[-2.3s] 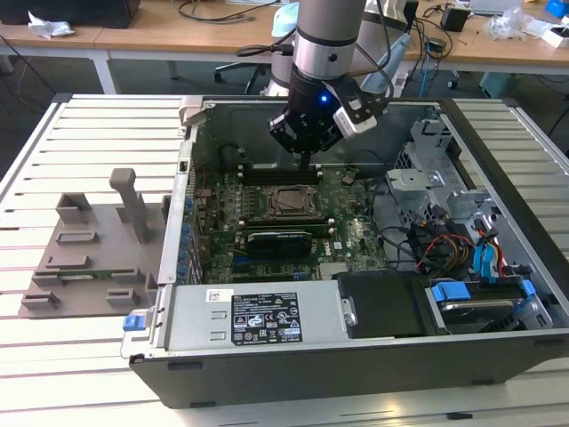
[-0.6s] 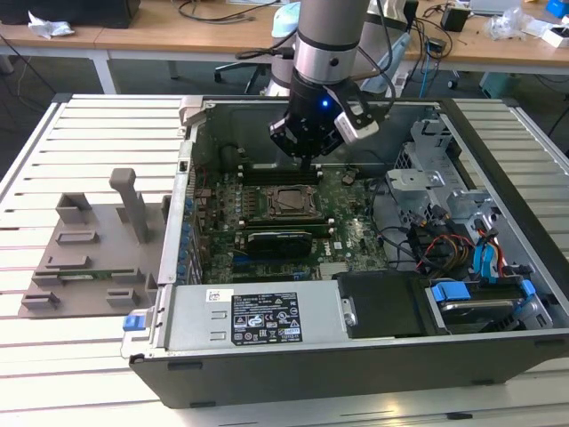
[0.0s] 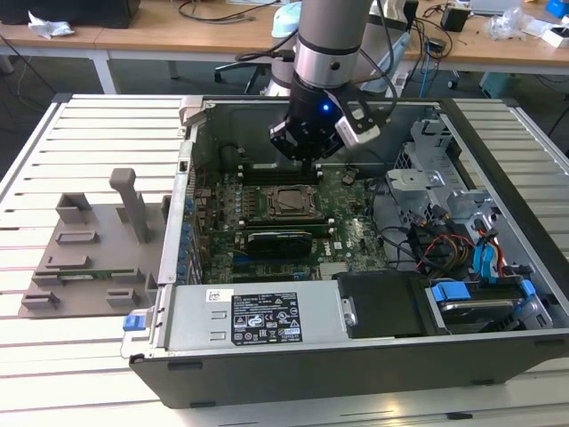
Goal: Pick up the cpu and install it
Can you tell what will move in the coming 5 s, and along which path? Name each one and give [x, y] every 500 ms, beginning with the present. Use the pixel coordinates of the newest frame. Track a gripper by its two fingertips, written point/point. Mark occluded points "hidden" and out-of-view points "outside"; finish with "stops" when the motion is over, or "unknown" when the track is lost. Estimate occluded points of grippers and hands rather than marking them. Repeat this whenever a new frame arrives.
gripper: [303, 175]/[303, 175] [304, 177]/[303, 177] [304, 178]/[303, 178] [303, 173]/[303, 173] [303, 171]/[302, 171] [303, 177]/[303, 177] [304, 180]/[303, 180] [304, 180]/[303, 180] [305, 181]/[304, 181] [305, 183]/[305, 183] [305, 186]/[305, 186]

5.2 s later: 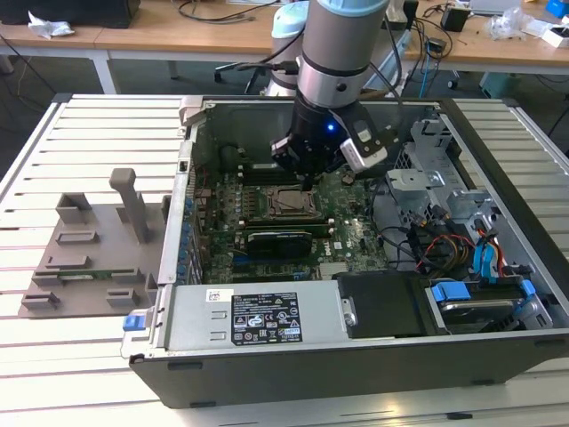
gripper: [306, 188]/[305, 188] [306, 190]/[306, 190] [306, 193]/[306, 193] [306, 196]/[306, 196] [305, 201]/[304, 201] [293, 204]/[293, 204] [285, 210]/[284, 210] [279, 213]/[279, 213] [272, 215]/[272, 215] [266, 217]/[266, 217] [264, 216]/[263, 216]

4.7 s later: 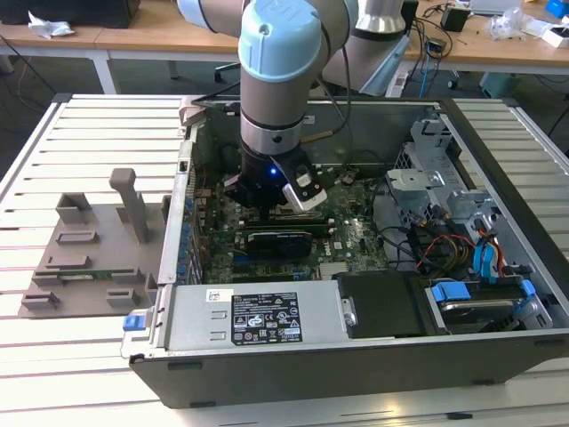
gripper: [264, 217]/[264, 217] [264, 214]/[263, 214] [264, 215]/[264, 215] [265, 215]/[265, 215] [265, 214]/[265, 214] [265, 213]/[265, 213] [274, 212]/[273, 212] [287, 208]/[287, 208] [297, 204]/[297, 204] [302, 204]/[301, 204] [304, 204]/[304, 204]

